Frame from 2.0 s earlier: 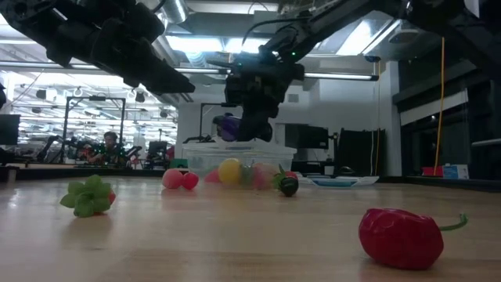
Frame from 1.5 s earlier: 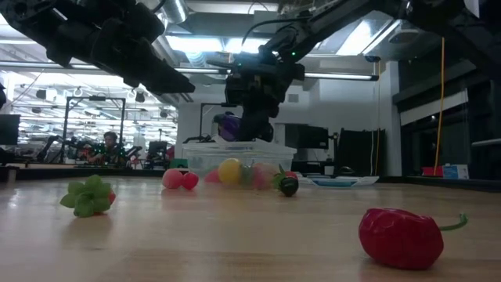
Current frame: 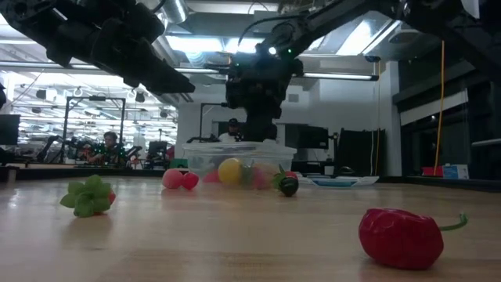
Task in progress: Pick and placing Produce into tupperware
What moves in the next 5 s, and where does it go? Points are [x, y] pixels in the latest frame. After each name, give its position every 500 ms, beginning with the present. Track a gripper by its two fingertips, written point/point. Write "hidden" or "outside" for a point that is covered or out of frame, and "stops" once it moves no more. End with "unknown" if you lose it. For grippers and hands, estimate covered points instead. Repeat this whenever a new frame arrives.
robot's left gripper: [195, 89]/[188, 83] [194, 90]/[188, 83] [194, 89]/[188, 83] [195, 88]/[189, 81] [200, 75]/[195, 68] [200, 77]/[197, 69] [191, 109]/[185, 110] [179, 135]/[173, 139] [174, 149]/[167, 156] [172, 161]/[166, 167] [176, 169]/[170, 175]
robot's right gripper: [246, 143]/[248, 150] [263, 133]/[263, 134] [281, 105]/[281, 105] [301, 68]/[301, 68] [315, 62]/[315, 62] [327, 66]/[327, 66] stops

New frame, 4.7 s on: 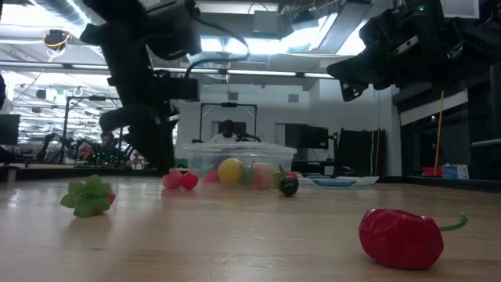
pink round fruit: [173, 179] [173, 179] [173, 179] [170, 179] [168, 151] [170, 95] [161, 68] [161, 74] [170, 83] [192, 100] [203, 115]
robot's left gripper: [172, 167]/[166, 174] [178, 169]/[173, 174] [176, 185]/[170, 193] [171, 191]/[168, 193] [176, 161]/[173, 162] [175, 100]/[173, 99] [171, 66]/[168, 62] [163, 63]/[160, 59] [173, 83]/[173, 81] [205, 105]/[206, 104] [214, 108]/[214, 108]
robot's right gripper: [328, 70]/[327, 70] [328, 70]/[327, 70] [328, 70]/[327, 71] [328, 71]/[327, 71] [329, 75]/[328, 76] [329, 76]/[329, 77] [330, 77]/[329, 78] [330, 77]/[329, 78] [325, 81]/[324, 82] [321, 86]/[321, 86] [321, 86]/[321, 86]

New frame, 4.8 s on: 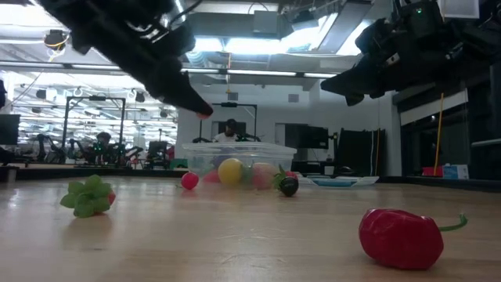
pink round fruit: [202, 111] [206, 121] [209, 131] [210, 140] [205, 151] [201, 161] [198, 168] [197, 172] stops
robot's left gripper: [210, 113]/[211, 114] [211, 112]/[210, 113] [218, 138]/[217, 139] [214, 148]/[212, 148] [209, 155]/[206, 156] [207, 155]/[204, 156] [208, 144]/[203, 146] [225, 114]/[225, 114] [223, 79]/[223, 77] [190, 77]/[189, 75] [161, 70]/[159, 69]
robot's right gripper: [321, 86]/[321, 86] [321, 86]/[321, 86] [321, 86]/[321, 86] [321, 86]/[321, 87] [321, 86]/[321, 87] [321, 86]/[321, 87] [321, 86]/[321, 87] [321, 86]/[321, 87] [321, 85]/[321, 86] [317, 62]/[316, 62] [335, 54]/[334, 55]

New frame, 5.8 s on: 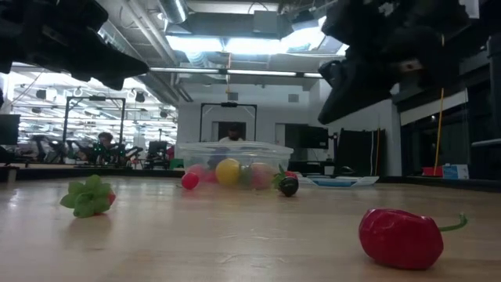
red strawberry with green leaves: [286, 181] [286, 181] [286, 181] [286, 181] [286, 181] [286, 181] [286, 181] [286, 181] [286, 181] [286, 181] [285, 169]
robot's right gripper: [321, 121]/[320, 121] [305, 115]/[303, 115] [307, 115]/[302, 115] [310, 116]/[300, 116] [313, 133]/[302, 129] [318, 142]/[308, 138] [304, 184]/[294, 174] [292, 180]/[283, 171] [293, 192]/[284, 182] [287, 193]/[280, 184] [285, 189]/[280, 184]

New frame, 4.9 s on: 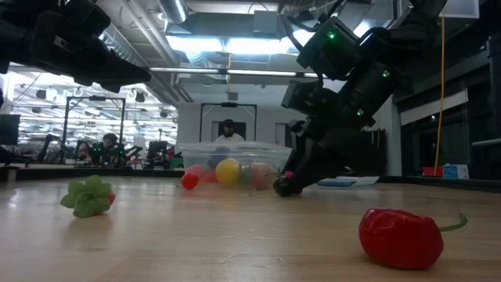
red strawberry with green leaves: [286, 181] [283, 121] [301, 62] [313, 59] [325, 57] [336, 54] [334, 55] [300, 74] [246, 111] [249, 128] [256, 141]
robot's right gripper: [286, 191]/[280, 185] [279, 124]/[274, 126] [300, 62]/[295, 68] [305, 73]/[300, 78] [320, 58]/[314, 64] [335, 47]/[328, 54] [334, 50]/[325, 57] [297, 70]/[294, 75] [237, 112]/[240, 111] [247, 125]/[245, 125] [257, 144]/[253, 144]

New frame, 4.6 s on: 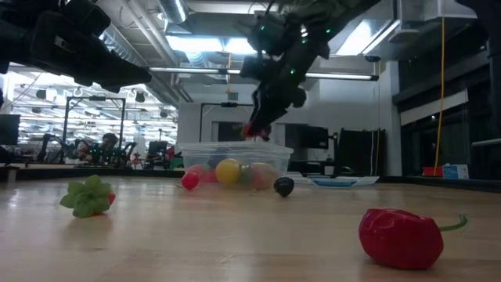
red strawberry with green leaves: [252, 131] [258, 143] [256, 157] [256, 169] [257, 173] stops
robot's right gripper: [249, 133]/[247, 133] [259, 146]/[255, 146] [256, 163]/[252, 163] [253, 141]/[251, 143] [256, 107]/[256, 107] [253, 99]/[253, 100] [249, 89]/[249, 89] [264, 62]/[264, 62] [296, 62]/[296, 62] [310, 71]/[309, 72] [310, 73]/[309, 73]

